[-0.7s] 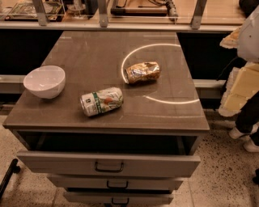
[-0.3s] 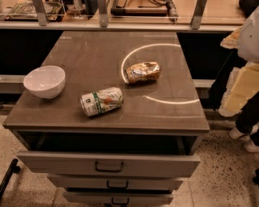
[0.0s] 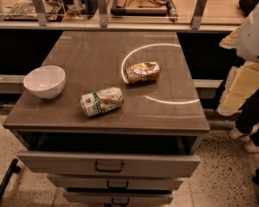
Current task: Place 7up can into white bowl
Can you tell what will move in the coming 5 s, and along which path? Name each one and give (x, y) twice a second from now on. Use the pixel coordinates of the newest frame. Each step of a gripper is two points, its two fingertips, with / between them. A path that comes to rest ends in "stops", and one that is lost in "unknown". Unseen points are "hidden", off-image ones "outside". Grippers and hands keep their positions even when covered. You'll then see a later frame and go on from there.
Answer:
robot gripper with yellow fingers: (223, 112)/(221, 44) (188, 119)/(185, 60) (166, 121)/(162, 66) (151, 121)/(144, 68) (136, 120)/(127, 70) (125, 119)/(114, 73) (116, 121)/(104, 78) (116, 121)/(103, 80) (120, 119)/(108, 79) (121, 116)/(111, 82) (119, 108)/(114, 90)

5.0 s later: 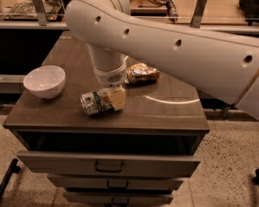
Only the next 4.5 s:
white and green 7up can: (102, 101) (96, 85) (90, 69) (81, 59) (68, 58) (57, 59) (50, 63) (48, 64) (41, 70) (37, 75)
robot gripper with yellow fingers: (119, 108)/(114, 90) (114, 94)/(109, 76) (109, 80)/(105, 62) (101, 70)/(97, 53) (88, 69)/(85, 53) (78, 70)/(74, 54) (72, 73)/(68, 57) (70, 73)/(67, 59) (68, 81)/(63, 55) (68, 89)/(62, 50)

